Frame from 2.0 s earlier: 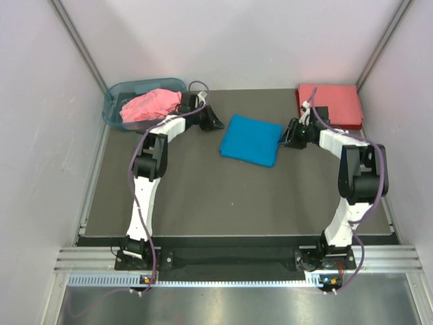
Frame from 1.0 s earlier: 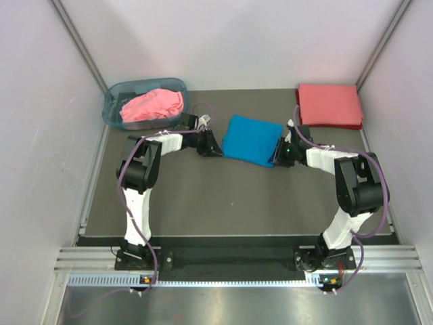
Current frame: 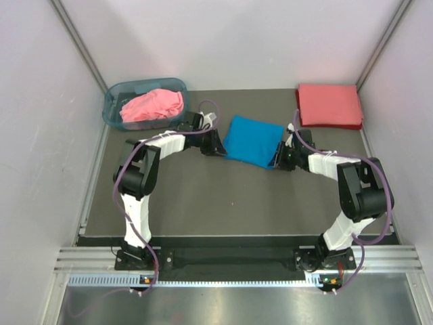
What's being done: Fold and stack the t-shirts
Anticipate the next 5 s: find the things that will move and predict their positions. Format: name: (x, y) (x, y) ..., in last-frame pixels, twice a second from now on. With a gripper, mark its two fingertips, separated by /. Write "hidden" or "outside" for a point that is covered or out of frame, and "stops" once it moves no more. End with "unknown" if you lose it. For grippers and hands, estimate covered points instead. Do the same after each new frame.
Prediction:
folded blue t-shirt: (253, 142) (254, 143) (259, 152) (261, 158) stops
robot's left gripper: (225, 155)/(227, 154) (227, 160)/(227, 160) (216, 177)/(216, 177) (228, 166)/(230, 165) (227, 166)/(227, 166) (221, 150)/(221, 150) (235, 156)/(235, 156) (225, 152)/(225, 152) (239, 153)/(239, 153) (240, 157)/(240, 157) (240, 157)/(240, 157)
robot's right gripper: (269, 166)/(273, 167) (272, 168)/(272, 168) (275, 188)/(280, 189) (287, 155)/(302, 161) (289, 152)/(303, 158) (288, 151)/(300, 160) (284, 137)/(297, 145) (276, 139)/(288, 145) (273, 143)/(284, 148) (282, 145)/(297, 154) (274, 148)/(288, 158)

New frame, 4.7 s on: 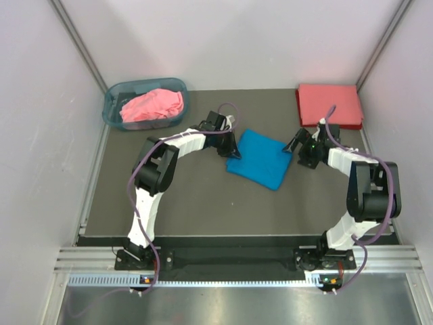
folded blue t-shirt: (260, 159) (259, 158) (259, 156) (259, 156) (258, 156) (256, 156) (260, 146) (279, 127) (303, 110) (312, 106) (317, 103)
robot's left gripper: (240, 157)/(240, 157) (240, 157)/(240, 157) (239, 156)/(239, 156) (238, 156)/(238, 156) (237, 156)/(237, 156) (218, 150)/(218, 150) (196, 146)/(196, 146) (199, 151)/(199, 151) (203, 152)/(203, 152) (206, 151)/(206, 151) (208, 151)/(208, 151)
robot's right gripper: (283, 150)/(297, 161) (273, 145)/(286, 156) (273, 140)/(286, 150) (272, 136)/(286, 144) (276, 144)/(278, 145) (269, 138)/(269, 138) (266, 135)/(266, 135) (289, 107)/(289, 107) (313, 88)/(313, 88) (327, 85)/(327, 85) (325, 86)/(326, 85)

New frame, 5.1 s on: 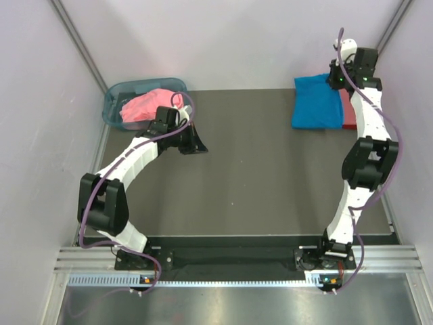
robot's left gripper: (208, 151)/(208, 151) (208, 150)/(208, 150) (209, 152)/(209, 152) (209, 154)/(209, 154) (209, 153)/(209, 153) (210, 152)/(210, 152) (211, 150)/(211, 150) (211, 153)/(211, 153) (210, 152)/(210, 152) (204, 137)/(205, 136) (188, 129)/(202, 130)
robot's right gripper: (328, 81)/(328, 81) (334, 76)/(334, 76) (341, 86)/(341, 86) (338, 83)/(338, 83) (339, 78)/(339, 78) (336, 77)/(349, 77) (312, 82)/(312, 83) (300, 111)/(300, 111) (299, 122)/(299, 122) (287, 127)/(305, 130) (295, 142)/(317, 144)

